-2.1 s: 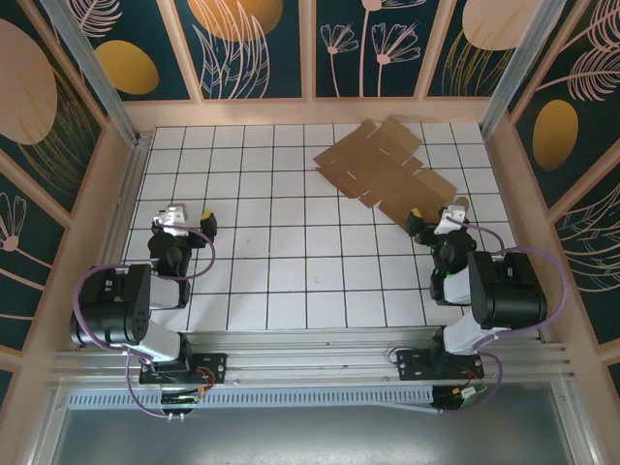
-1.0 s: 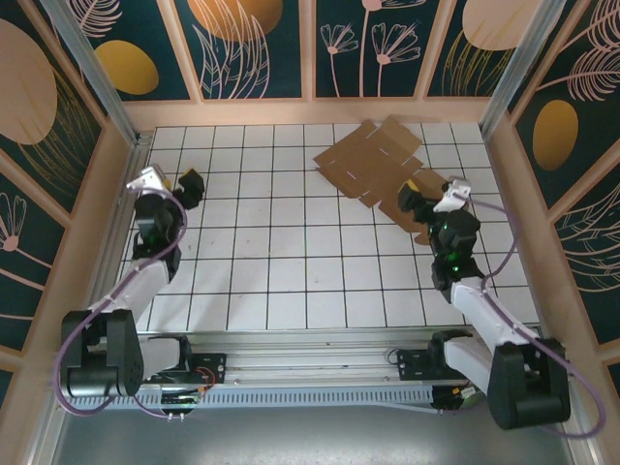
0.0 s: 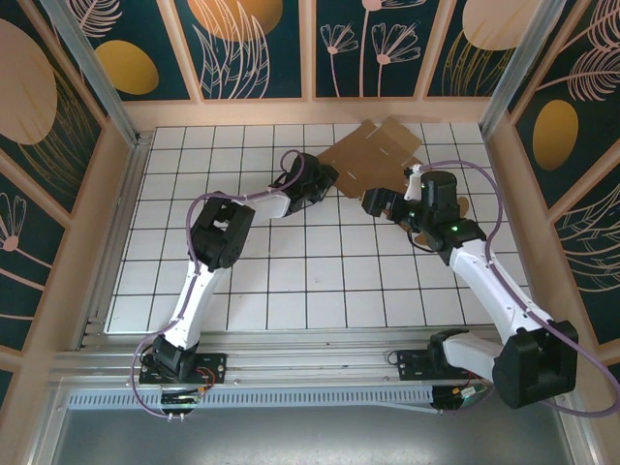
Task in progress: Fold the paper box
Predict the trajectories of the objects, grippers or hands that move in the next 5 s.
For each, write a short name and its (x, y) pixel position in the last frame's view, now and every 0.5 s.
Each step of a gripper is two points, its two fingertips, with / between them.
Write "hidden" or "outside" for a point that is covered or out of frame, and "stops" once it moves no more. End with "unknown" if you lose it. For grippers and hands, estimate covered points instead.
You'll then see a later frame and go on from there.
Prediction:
brown cardboard box blank: (389, 177) (363, 182) (335, 192) (300, 226) (302, 215) (304, 215) (316, 225) (323, 232) (323, 234) (323, 237) (323, 240)
robot's left gripper: (328, 186)/(335, 176) (323, 181)/(323, 181) (291, 171)/(291, 171) (292, 180)/(292, 180) (291, 170)/(291, 170) (290, 168)/(290, 168) (265, 172)/(282, 178) (268, 197)/(281, 197) (297, 202)/(302, 199) (294, 201)/(299, 197) (284, 199)/(283, 186)
robot's right gripper: (365, 198)/(392, 205) (377, 190)/(404, 199) (376, 160)/(405, 153) (343, 158)/(356, 130) (331, 173)/(343, 164) (342, 172)/(342, 172) (338, 177)/(339, 176) (333, 182)/(334, 181) (332, 184)/(332, 184) (334, 191)/(334, 190) (337, 191)/(337, 190)

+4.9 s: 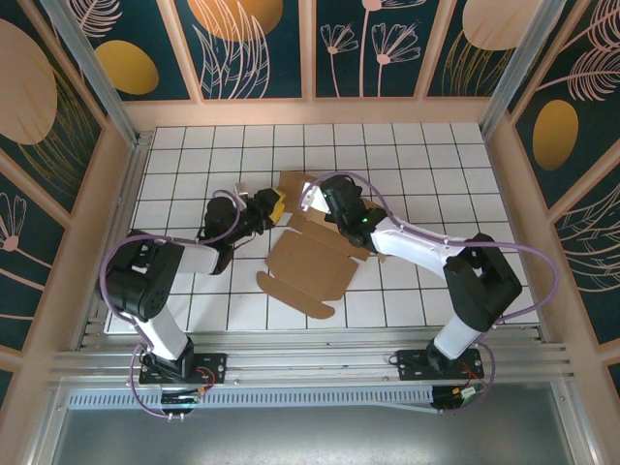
brown cardboard box blank: (323, 240) (325, 240) (328, 239) (328, 240) (327, 245) (329, 256) (335, 258) (336, 259) (335, 258) (329, 256) (325, 253)
robot's left gripper: (283, 205)/(283, 195) (296, 182)/(292, 167) (302, 190)/(298, 176) (311, 192)/(313, 180) (318, 194)/(321, 188) (316, 206)/(319, 203) (310, 214)/(315, 211) (297, 232)/(317, 230) (309, 262)/(328, 261) (310, 256)/(321, 254) (307, 248)/(318, 247)
robot's right gripper: (337, 190)/(338, 190) (337, 191)/(337, 191) (341, 191)/(341, 191) (334, 193)/(335, 192) (331, 199)/(333, 194) (318, 214)/(331, 189) (388, 158)/(418, 156) (376, 201)/(401, 202) (370, 215)/(389, 215) (371, 212)/(383, 213) (365, 223)/(383, 220)

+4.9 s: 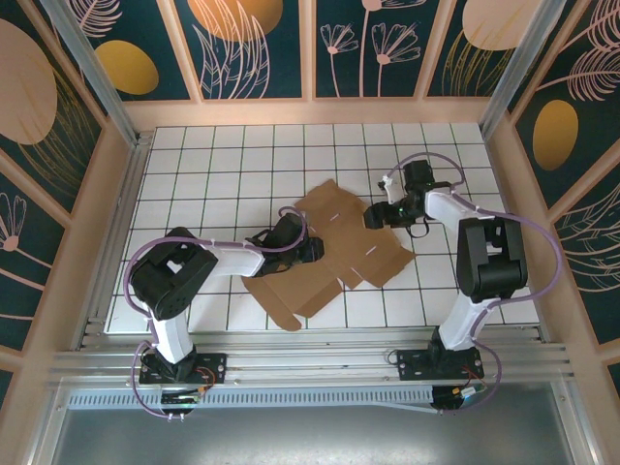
brown cardboard box blank: (325, 254) (321, 248) (317, 237) (325, 227) (334, 217) (340, 208) (343, 210) stops
robot's left gripper: (308, 249)/(319, 248) (305, 244)/(316, 243) (287, 232)/(301, 229) (311, 175)/(319, 162) (333, 168)/(333, 154) (340, 155)/(340, 148) (348, 165)/(348, 165) (347, 173)/(347, 173) (346, 174)/(347, 172) (344, 177)/(347, 173) (317, 147)/(329, 145)
robot's right gripper: (365, 224)/(382, 222) (371, 219)/(379, 217) (372, 191)/(372, 191) (378, 168)/(378, 168) (371, 166)/(371, 166) (365, 172)/(365, 171) (342, 161)/(369, 136) (363, 172)/(381, 175) (361, 173)/(373, 177) stops

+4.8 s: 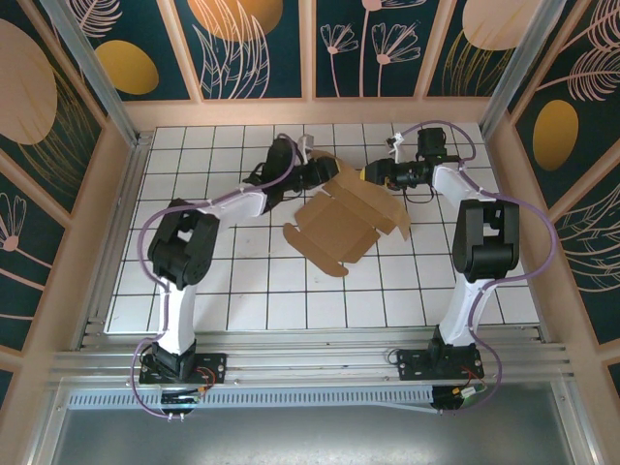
robot's left gripper: (329, 172)/(338, 167) (315, 130)/(329, 133) (319, 163)/(333, 166) (339, 172)/(348, 172) (344, 173)/(349, 172) (333, 165)/(343, 166) (309, 175)/(320, 177) (320, 195)/(331, 195) (323, 181)/(337, 182) (324, 187)/(337, 189) (332, 189)/(336, 189)

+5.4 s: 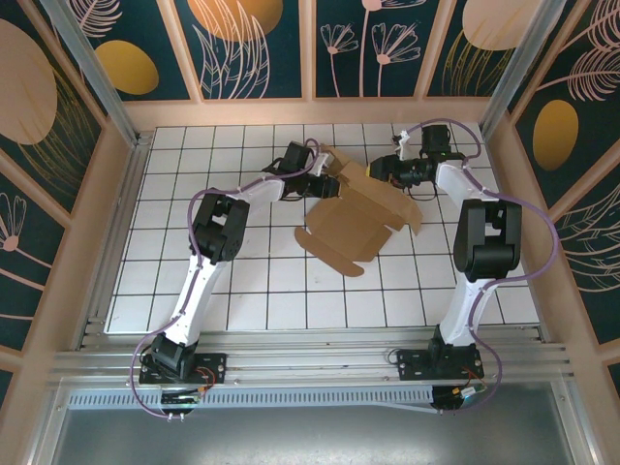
robot's left gripper: (334, 190)/(340, 191) (339, 191)/(344, 193) (339, 189)/(345, 192) (344, 191)/(347, 193) (346, 191)/(353, 196) (335, 174)/(346, 181) (298, 137)/(313, 146) (312, 154)/(323, 167) (321, 155)/(331, 169) (327, 160)/(332, 164) (330, 164)/(332, 165)

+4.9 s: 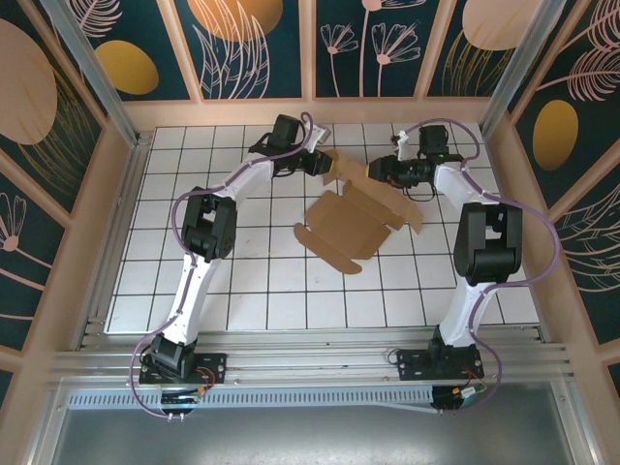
brown cardboard box blank: (356, 209) (350, 210) (347, 209) (351, 211) (356, 216) (353, 222) (343, 251) (340, 258) (340, 258) (341, 247) (356, 229)
robot's left gripper: (330, 163)/(332, 164) (333, 165)/(335, 165) (339, 161)/(341, 160) (340, 158)/(342, 157) (336, 170)/(342, 166) (337, 173)/(345, 169) (349, 187)/(356, 191) (327, 190)/(339, 198) (321, 193)/(336, 202) (314, 202)/(329, 210) (307, 186)/(322, 198)
robot's right gripper: (366, 174)/(374, 178) (365, 172)/(374, 176) (364, 173)/(373, 177) (364, 174)/(373, 177) (371, 170)/(381, 173) (372, 170)/(382, 173) (365, 186)/(377, 189) (372, 195)/(400, 199) (387, 221)/(412, 222) (398, 232)/(399, 231) (396, 181)/(396, 181)

